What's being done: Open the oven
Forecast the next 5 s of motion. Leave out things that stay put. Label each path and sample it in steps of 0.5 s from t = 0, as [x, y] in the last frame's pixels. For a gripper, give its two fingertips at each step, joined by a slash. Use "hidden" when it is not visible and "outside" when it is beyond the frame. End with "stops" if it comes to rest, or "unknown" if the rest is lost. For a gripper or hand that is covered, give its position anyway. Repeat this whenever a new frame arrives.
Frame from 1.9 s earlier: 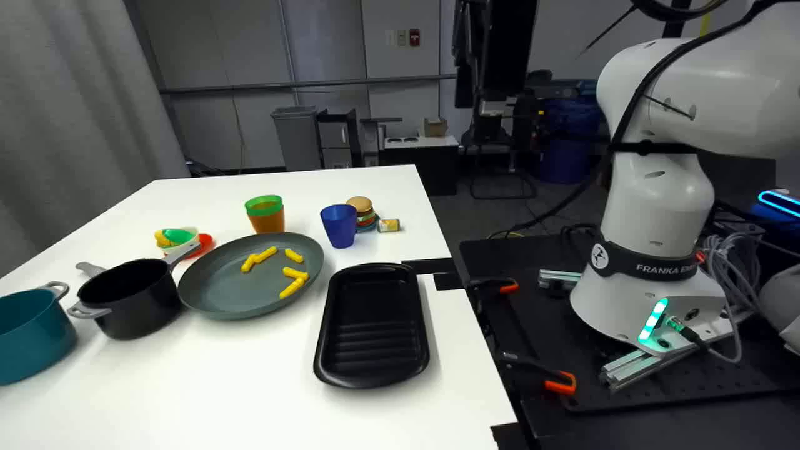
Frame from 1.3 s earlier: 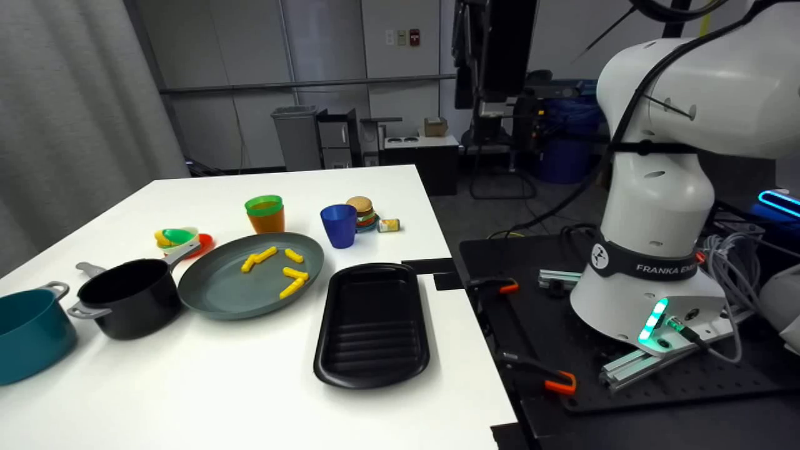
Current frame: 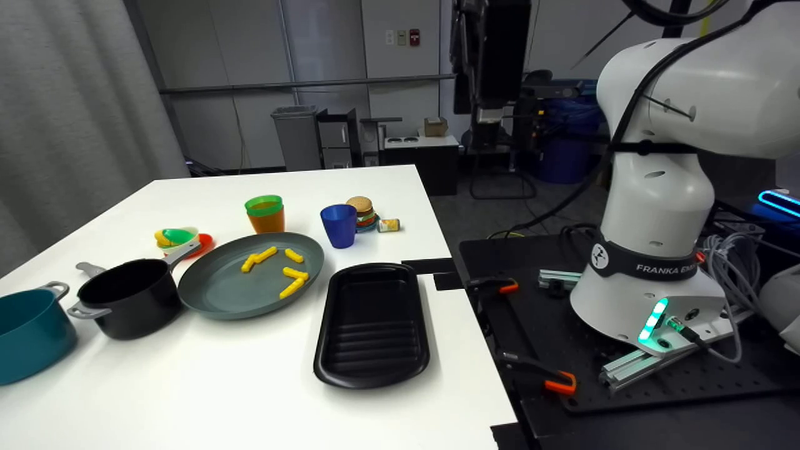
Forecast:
gripper: [462, 112]/[479, 146] [449, 127]/[466, 161] [403, 139]/[414, 175] [355, 143]/[358, 179] [312, 141]/[313, 179] [304, 137]/[307, 174] [309, 152]/[313, 194] [288, 192]/[285, 244] [235, 220]/[209, 281] [190, 240]/[141, 310] [135, 263]/[55, 355]

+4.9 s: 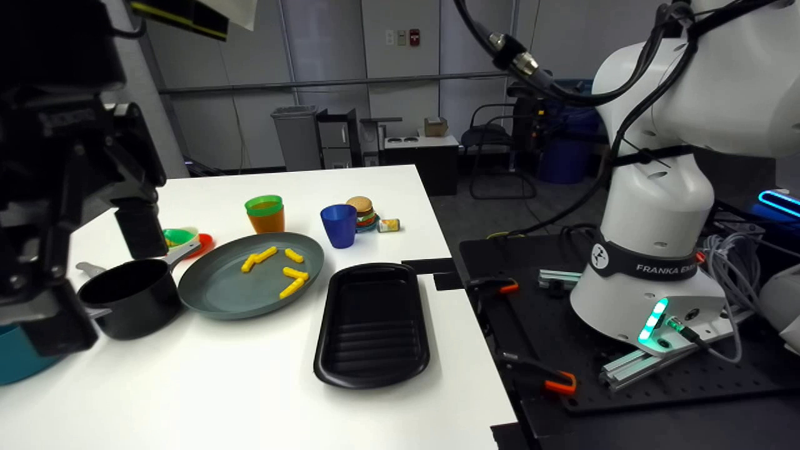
gripper: [149, 256]/[78, 341] [116, 278]/[22, 382] [114, 278]/[19, 382] [124, 288]/[36, 392] [101, 302]/[5, 410] [30, 322]/outside outside outside outside outside outside

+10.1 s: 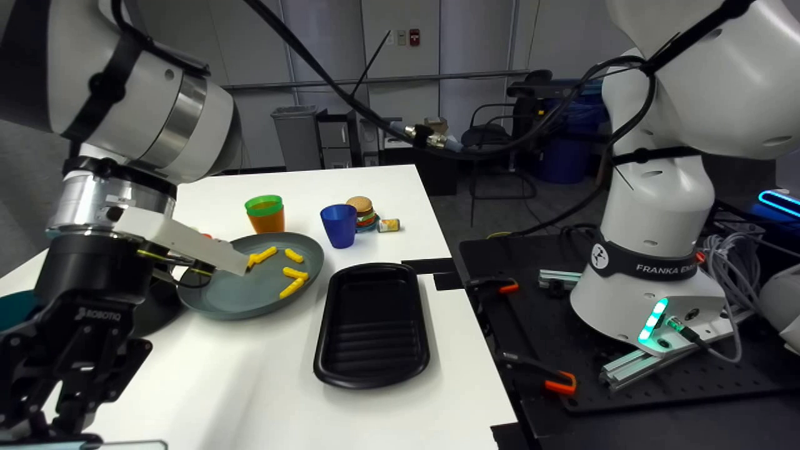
glass oven door with light blue handle: [82, 445] [101, 436] [111, 435] [117, 437] [116, 437] [112, 435] [110, 435] [115, 436] [121, 439] stops
gripper: outside [118, 444]/outside [149, 437]/[136, 445] [156, 430]/[145, 440] [156, 424]/[144, 436] [182, 388]/[139, 432] [193, 373]/[138, 431] [194, 373]/[141, 431] [197, 367]/[152, 430] [197, 365]/[154, 430] [200, 371]/[152, 433]

